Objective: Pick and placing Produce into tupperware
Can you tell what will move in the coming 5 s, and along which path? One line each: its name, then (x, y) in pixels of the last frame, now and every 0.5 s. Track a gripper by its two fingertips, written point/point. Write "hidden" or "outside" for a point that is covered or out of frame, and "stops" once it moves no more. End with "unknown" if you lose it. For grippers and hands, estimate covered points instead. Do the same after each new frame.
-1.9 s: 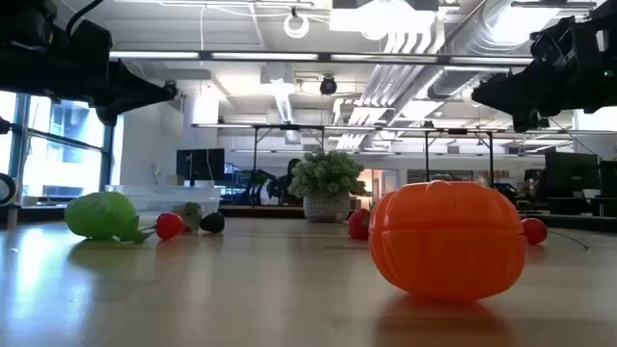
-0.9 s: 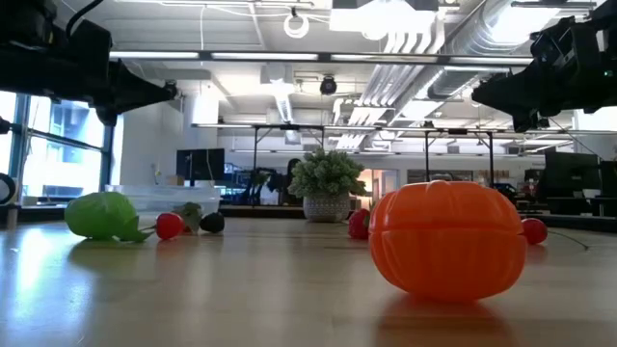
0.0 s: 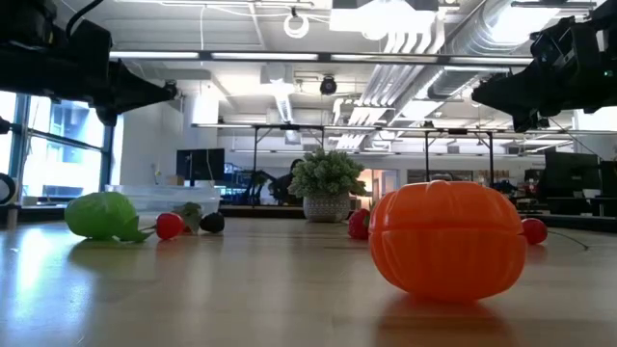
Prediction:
clear plastic tupperware: (162, 205) (162, 205) (162, 205) (162, 205) (162, 205) (164, 205) (195, 205) (218, 205) (228, 205) (260, 206) (269, 206)
dark blackberry: (212, 223) (212, 223) (212, 223) (212, 223) (212, 223) (212, 223) (212, 223) (212, 223) (211, 223) (194, 223) (191, 223)
robot's left gripper: (169, 83)/(169, 83) (169, 81)/(169, 81) (169, 61)/(169, 61) (185, 42)/(185, 42) (196, 163)/(196, 163) (190, 202)/(190, 202) (234, 195)/(234, 195) (263, 181)/(263, 181) (268, 204)/(268, 204) (279, 194)/(279, 194) (290, 190)/(290, 190)
robot's right gripper: (474, 95)/(473, 97) (474, 95)/(473, 97) (469, 98)/(469, 100) (471, 74)/(471, 77) (473, 73)/(472, 76) (473, 79)/(472, 82) (473, 85)/(472, 88) stops

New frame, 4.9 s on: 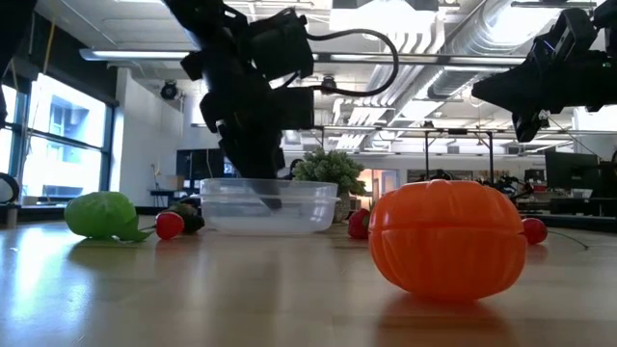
robot's left gripper: (282, 196)/(282, 196) (301, 151)/(301, 151) (278, 61)/(278, 61) (209, 83)/(209, 83) (167, 121)/(167, 121) (119, 88)/(119, 88) (97, 73)/(97, 73) (98, 112)/(98, 112) (103, 121)/(103, 121) (114, 119)/(107, 116) (117, 150)/(85, 141)

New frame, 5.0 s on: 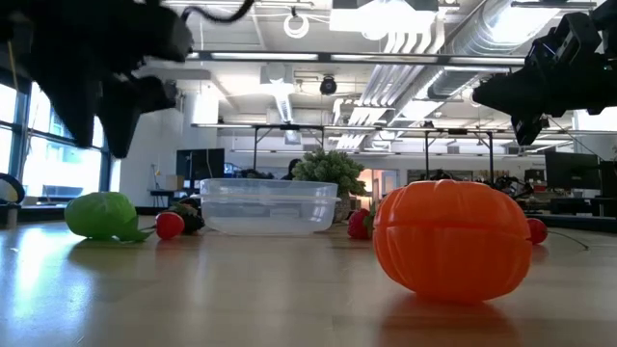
green oval toy vegetable: (100, 215) (103, 215) (103, 215) (100, 215) (100, 215) (103, 214) (105, 212) (101, 211) (169, 165) (237, 119) (247, 146)
green leafy stem cap: (131, 229) (146, 229) stops
robot's left gripper: (117, 150)/(85, 141) (107, 188)/(57, 184) (132, 190)/(74, 185) (135, 203)/(73, 198) (131, 220)/(64, 219) (135, 218)/(85, 221) (131, 219)/(89, 221) (124, 220)/(78, 219) (185, 135)/(152, 132) (263, 108)/(250, 110) (263, 156)/(250, 156)

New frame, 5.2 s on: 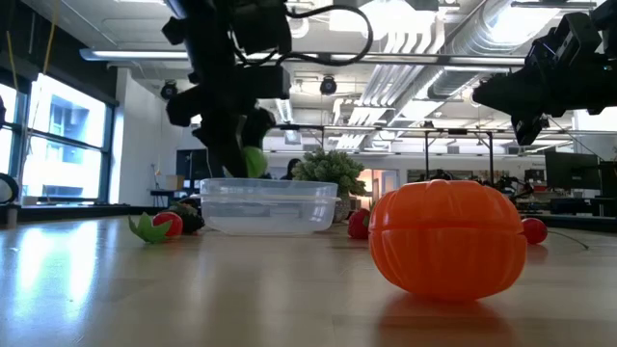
clear plastic tupperware: (269, 206) (269, 206) (269, 206) (269, 206) (269, 206) (269, 206) (269, 206) (274, 206) (286, 207) (291, 207) (291, 207)
green oval toy vegetable: (246, 164) (241, 173) (238, 188) (238, 195) (237, 201) (237, 208) (237, 208) (241, 208) (251, 209) stops
robot's left gripper: (260, 167)/(247, 169) (254, 179)/(241, 181) (251, 190)/(238, 192) (251, 191)/(237, 193) (252, 191)/(235, 193) (257, 168)/(240, 169) (189, 138)/(175, 127) (176, 172)/(163, 162) (208, 177)/(197, 170) (196, 170)/(183, 163) (189, 187)/(179, 183)

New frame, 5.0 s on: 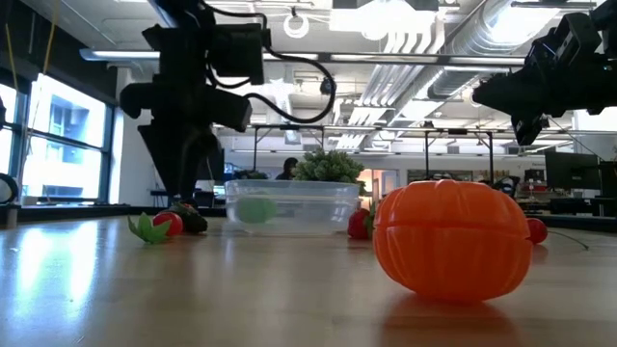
red radish with leaves: (184, 213) (186, 214) (193, 215) (195, 215) (193, 214) (193, 215) (193, 215) (194, 212) (216, 146) (262, 157) (283, 181)
robot's left gripper: (189, 187)/(179, 183) (191, 205)/(179, 203) (206, 203)/(192, 202) (204, 212)/(190, 212) (203, 212)/(189, 212) (202, 212)/(192, 212) (202, 211)/(193, 212) (204, 206)/(195, 207) (231, 134)/(226, 133) (273, 152)/(268, 153) (290, 176)/(286, 178)

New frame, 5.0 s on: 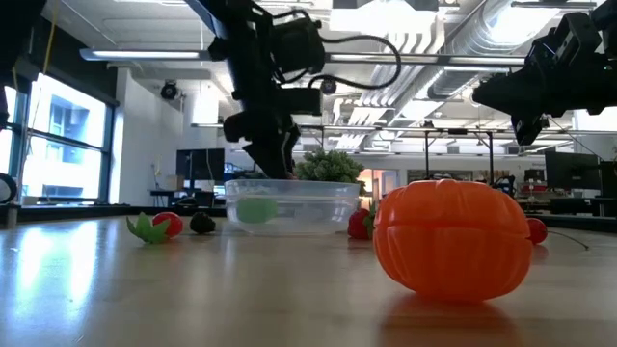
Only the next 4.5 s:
red radish with leaves: (283, 181) (286, 185) (289, 201) (289, 201) (289, 202) (289, 213) stops
robot's left gripper: (290, 176)/(286, 178) (295, 180)/(291, 182) (295, 190)/(290, 192) (295, 190)/(290, 192) (295, 190)/(290, 192) (293, 177)/(285, 179) (245, 117)/(237, 112) (207, 119)/(203, 115) (188, 167)/(185, 164) (194, 192)/(189, 192)

